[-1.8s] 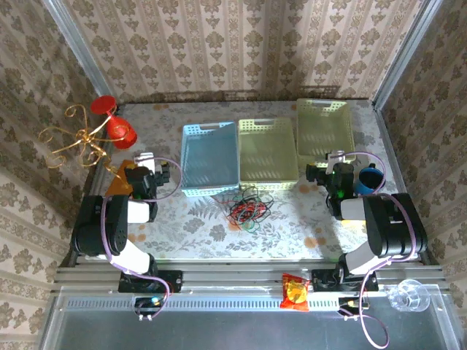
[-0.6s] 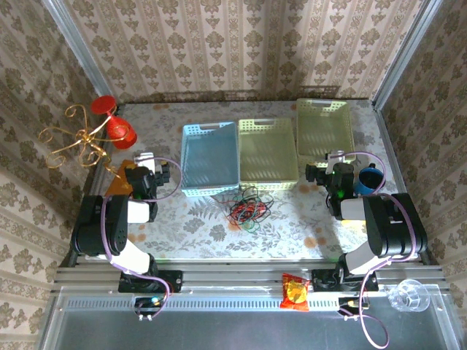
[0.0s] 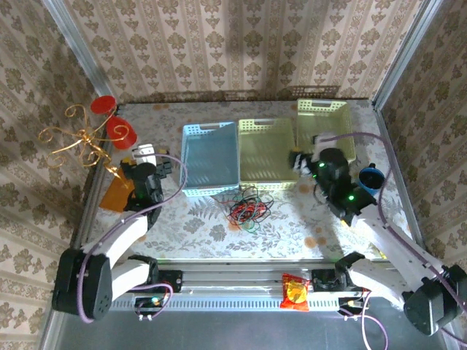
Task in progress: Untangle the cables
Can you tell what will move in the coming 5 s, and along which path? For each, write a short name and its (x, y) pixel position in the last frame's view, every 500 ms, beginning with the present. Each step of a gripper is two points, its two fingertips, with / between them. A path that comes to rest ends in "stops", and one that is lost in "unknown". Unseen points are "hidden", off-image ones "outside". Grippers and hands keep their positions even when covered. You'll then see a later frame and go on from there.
green cable: (244, 201) (244, 201) (246, 200) (247, 200) (253, 199) (264, 197) (275, 195) (289, 195) (304, 178) (319, 149) (321, 139)
green cable: (250, 222) (250, 222) (251, 222) (251, 223) (254, 219) (263, 210) (271, 201) (276, 205) (278, 208) stops
green cable: (249, 211) (249, 211) (249, 211) (249, 211) (250, 210) (254, 208) (257, 207) stops
black cable: (252, 205) (252, 205) (252, 205) (252, 205) (253, 204) (256, 202) (258, 200) (260, 200) (262, 200) stops
robot's left gripper: (131, 157)/(159, 152) (216, 177)/(239, 190) (232, 188)/(251, 204) (228, 184)/(248, 200) (227, 190)/(247, 206) (239, 199)/(249, 208) (244, 207)/(245, 207) stops
robot's right gripper: (295, 149)/(319, 149) (253, 209)/(265, 201) (259, 203)/(259, 203) (255, 200)/(261, 196) (253, 203)/(254, 202) (263, 196)/(264, 195) (286, 181)/(287, 181) (315, 177)/(315, 177) (342, 183)/(343, 183) (336, 172)/(337, 172) (328, 122)/(329, 122)

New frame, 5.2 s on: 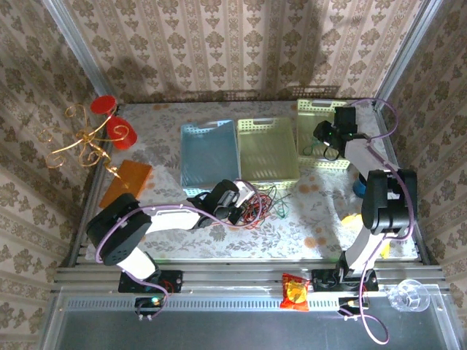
green cable: (279, 208) (279, 208) (279, 208) (281, 208) (290, 206) hidden hidden hidden hidden (318, 166) (317, 148)
green cable: (259, 206) (259, 206) (259, 206) (259, 206) (260, 209) (266, 216) (265, 220) (264, 222) (260, 219) stops
black cable: (264, 200) (264, 200) (264, 200) (264, 200) (266, 201) (271, 202) (269, 205) (269, 207) (272, 205) stops
black cable: (249, 206) (249, 206) (249, 206) (249, 206) (250, 206) (253, 209) (257, 213) (255, 214) (252, 211) stops
red cable bundle: (253, 209) (253, 209) (253, 209) (254, 209) (260, 204) (269, 201) (268, 206) (271, 207) (266, 203) stops
robot's right gripper: (319, 130)/(327, 135) (303, 154)/(314, 157) (287, 206)/(297, 207) (285, 206)/(289, 206) (298, 208)/(298, 208) (312, 203)/(312, 203) (302, 202)/(302, 202) (308, 202)/(309, 202) (324, 202)/(324, 202) (328, 176)/(329, 176) (320, 147)/(328, 152)

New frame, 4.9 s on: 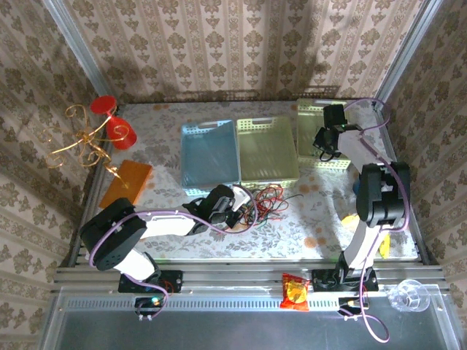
green cable: (260, 219) (260, 219) (260, 219) (261, 215) (262, 206) (263, 198) (280, 189) (298, 179) (322, 170) (318, 153) (314, 143)
robot's left gripper: (243, 207)/(243, 207) (242, 207)/(243, 207) (242, 204)/(244, 207) (239, 205)/(242, 209) (235, 201)/(242, 207) (233, 198)/(245, 209) (245, 203)/(245, 204) stops
robot's right gripper: (323, 145)/(326, 147) (294, 156)/(304, 159) (256, 223)/(263, 221) (247, 219)/(253, 216) (248, 218)/(248, 217) (254, 201)/(255, 201) (262, 197)/(262, 197) (292, 192)/(292, 192) (320, 182)/(320, 182) (323, 147)/(324, 147) (315, 133)/(323, 137)

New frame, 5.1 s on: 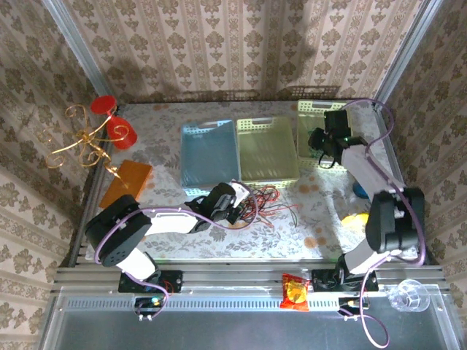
black cable: (273, 205) (273, 205) (273, 205) (272, 208) (270, 211) (265, 214) (268, 207) (283, 194) (302, 195) (316, 192) (330, 186)
black cable: (256, 199) (256, 199) (256, 199) (256, 199) (256, 199) (256, 199) (257, 199) (260, 199) (263, 200) stops
robot's right gripper: (314, 139)/(322, 143) (287, 197)/(296, 198) (276, 209)/(284, 208) (266, 208)/(278, 204) (262, 219)/(273, 214) (264, 215)/(264, 215) (278, 201)/(279, 200) (320, 184)/(321, 184) (353, 186)/(354, 187) (378, 178)/(379, 179) (397, 175)/(398, 176)

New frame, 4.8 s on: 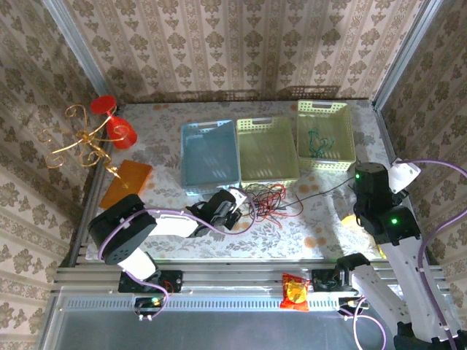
black cable: (321, 191) (343, 179) (372, 144) (339, 150) (306, 155) (273, 160) stops
black cable: (266, 200) (266, 200) (265, 201) (265, 201) (265, 201) (265, 201) (265, 201) (265, 201) (267, 201) (276, 191) (305, 164)
robot's left gripper: (236, 208)/(236, 208) (234, 207)/(234, 207) (234, 207)/(234, 207) (234, 207)/(234, 207) (233, 207)/(233, 207) (232, 208)/(232, 208) (233, 207)/(233, 207) (236, 206)/(236, 206) (247, 198)/(251, 203) (254, 203)/(258, 209) (253, 203)/(258, 209)
robot's right gripper: (391, 176)/(391, 177) (401, 164)/(402, 164) (406, 132)/(407, 133) (345, 93)/(346, 93) (300, 108)/(300, 109) (289, 145)/(298, 150) (275, 177)/(285, 178) (279, 197)/(284, 196) (280, 201)/(281, 201) (284, 187)/(285, 187) (323, 157)/(324, 157)

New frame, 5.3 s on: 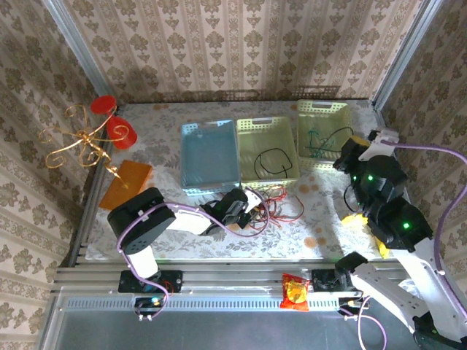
black cable: (329, 142) (308, 148) (287, 154) (270, 158) stops
black cable: (253, 208) (253, 208) (252, 207) (252, 207) (253, 207) (255, 206) (250, 193) (237, 168) (223, 143) (225, 133) (249, 147)
robot's left gripper: (250, 204)/(255, 209) (243, 201)/(251, 208) (224, 188)/(236, 194) (222, 191)/(234, 197) (230, 196)/(241, 203) (240, 197)/(240, 197) (242, 172)/(242, 172) (232, 137)/(232, 137) (209, 97)/(209, 97) (220, 65)/(220, 65) (257, 102)/(257, 102)
robot's right gripper: (351, 137)/(352, 138) (317, 118)/(317, 118) (280, 148)/(290, 150) (264, 180)/(273, 179) (262, 203)/(270, 200) (266, 215)/(274, 212) (269, 218)/(277, 215) (271, 217)/(280, 215) (277, 217)/(286, 216) (284, 206)/(293, 205) (294, 189)/(303, 189)

